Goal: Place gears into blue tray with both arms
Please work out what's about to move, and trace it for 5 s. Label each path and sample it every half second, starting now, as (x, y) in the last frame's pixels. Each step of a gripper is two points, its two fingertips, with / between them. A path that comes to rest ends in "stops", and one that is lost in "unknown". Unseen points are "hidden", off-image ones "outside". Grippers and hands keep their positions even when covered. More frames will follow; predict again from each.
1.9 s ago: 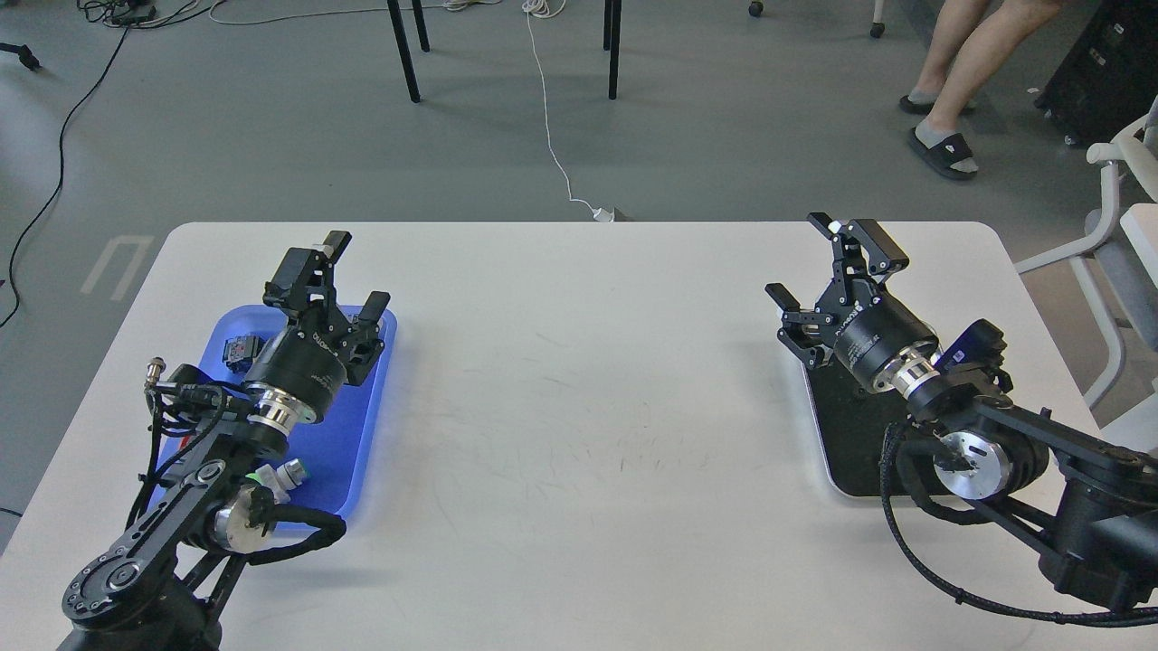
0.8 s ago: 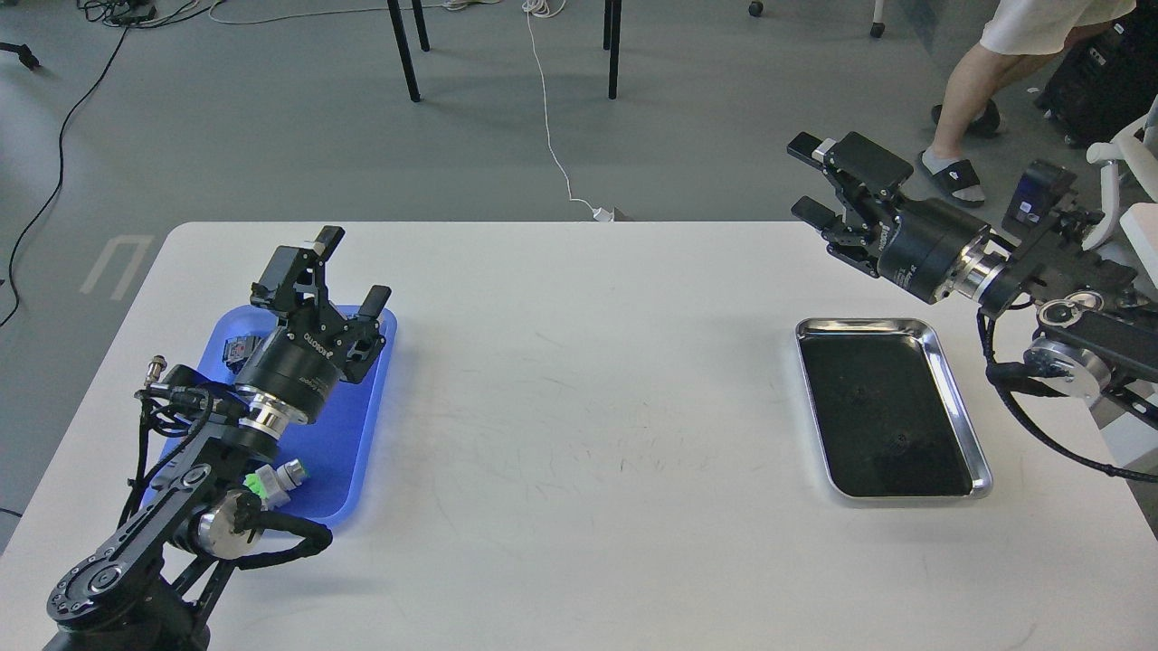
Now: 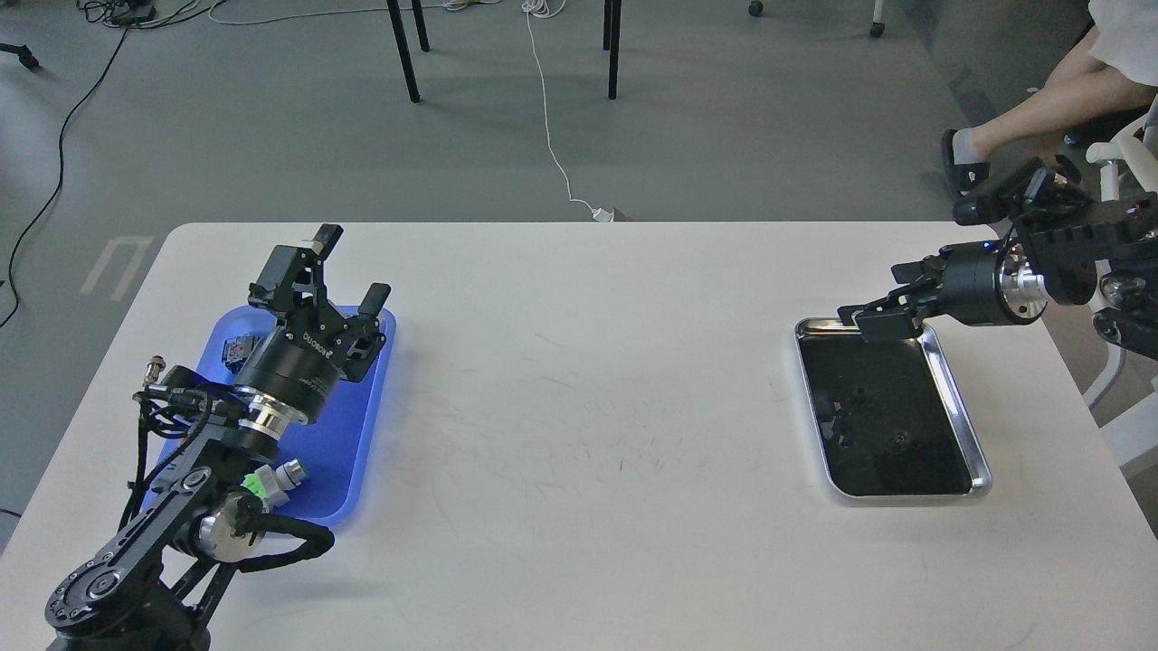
small black gear: (861, 392) (861, 392) (861, 392) (861, 392) (861, 392) (858, 394) (842, 346) (664, 344) (617, 385) (608, 410) (607, 418)
robot's left gripper: (332, 230)/(380, 284) (332, 227)/(381, 281) (332, 225)/(381, 279) (333, 224)/(382, 278) (330, 223)/(380, 277) (332, 222)/(382, 276) (331, 220)/(381, 274) (330, 219)/(380, 273) (315, 214)/(367, 269) stops
robot's right gripper: (845, 312)/(894, 275) (845, 368)/(874, 334) (848, 397)/(876, 365) (855, 403)/(880, 374) (854, 400)/(867, 385) (857, 398)/(865, 389) (841, 357)/(849, 348) (685, 334)/(692, 324) (602, 388)/(608, 377) (611, 413)/(617, 400) (611, 428)/(627, 398)

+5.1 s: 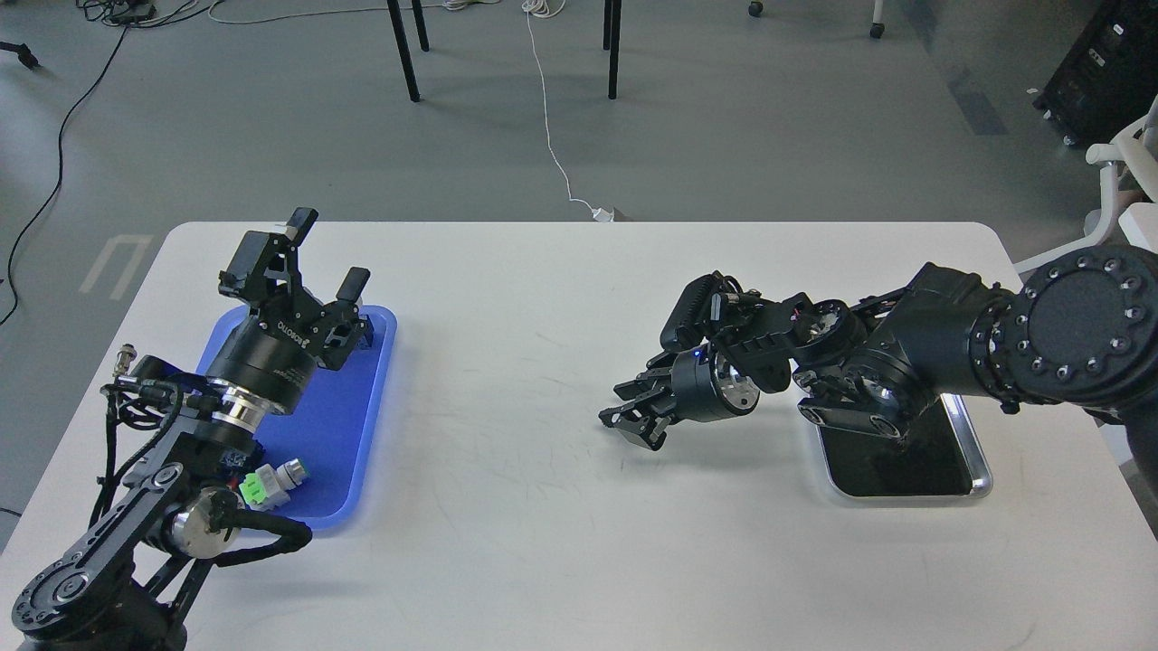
small black gear: (606, 420) (606, 420) (606, 420) (606, 420) (606, 420) (606, 420) (605, 418) (586, 380) (400, 320) (271, 391) (277, 399)
robot's left gripper: (307, 214)/(360, 269) (307, 214)/(360, 268) (318, 206)/(365, 259) (592, 379)/(552, 356) (632, 430)/(599, 373) (634, 439)/(607, 392) (618, 425)/(614, 418) (608, 398)/(605, 392) (409, 316)/(404, 309) (275, 395)/(269, 387) (288, 399)/(279, 389)
robot's right gripper: (606, 432)/(630, 389) (535, 382)/(579, 342) (662, 183)/(663, 245) (848, 201)/(791, 261) (906, 221)/(845, 278) (918, 218)/(857, 275) (923, 216)/(861, 273) (923, 216)/(861, 273) (915, 212)/(854, 269) stops

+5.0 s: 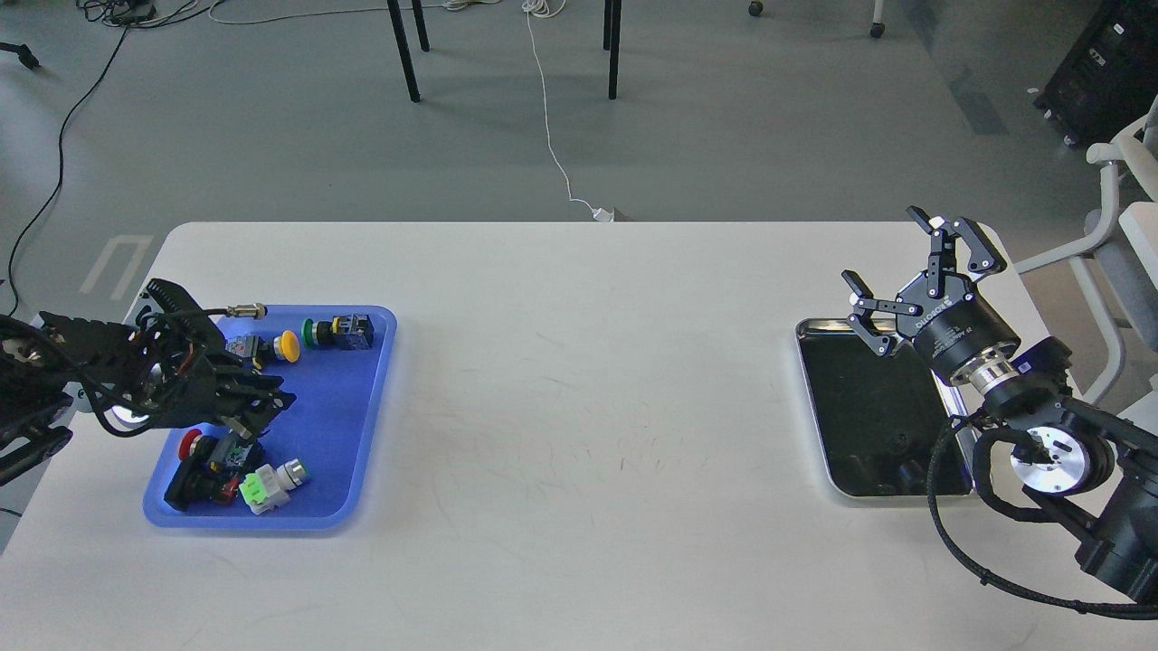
small black gear: (901, 439) (901, 439) (901, 439) (901, 439) (901, 439) (901, 439) (900, 440) (896, 446) (879, 440) (785, 416) (692, 392)
robot's left gripper: (289, 400)/(280, 389) (292, 413)/(254, 370) (421, 225)/(380, 225) (363, 184)/(395, 241) (362, 235)/(397, 291) (365, 230)/(401, 286) stops
robot's right gripper: (910, 211)/(849, 269) (914, 210)/(853, 268) (918, 199)/(856, 257) (892, 204)/(842, 268) (828, 269)/(867, 285) (938, 421)/(981, 367) (898, 461)/(929, 415) (890, 457)/(912, 424) (893, 447)/(898, 438) (867, 417)/(872, 409) (701, 349)/(706, 341)

